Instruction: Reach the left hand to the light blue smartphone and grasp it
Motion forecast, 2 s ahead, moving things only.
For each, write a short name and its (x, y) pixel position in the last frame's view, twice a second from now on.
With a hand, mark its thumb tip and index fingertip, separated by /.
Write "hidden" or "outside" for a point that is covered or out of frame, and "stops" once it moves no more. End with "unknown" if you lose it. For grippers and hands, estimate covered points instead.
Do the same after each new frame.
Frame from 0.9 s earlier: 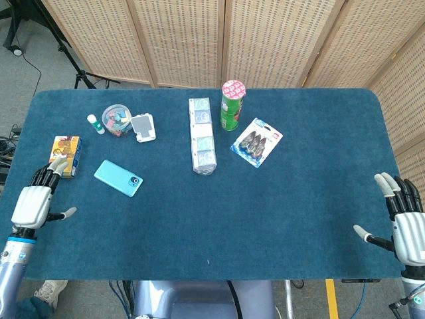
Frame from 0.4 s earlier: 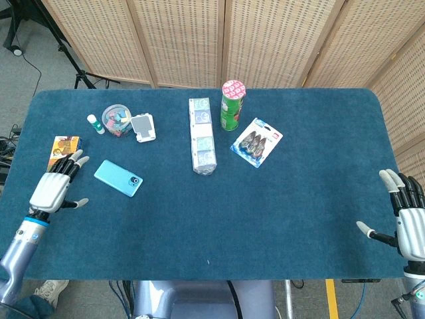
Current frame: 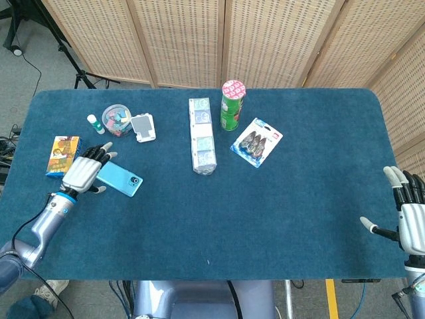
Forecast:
light blue smartphone: (118, 178) (118, 178) (117, 181) (108, 186) (112, 179)
left robot hand: (106, 188)/(117, 154) (111, 192)/(124, 160) (111, 192)/(124, 168) (101, 196)/(119, 174) (109, 184)/(125, 167)

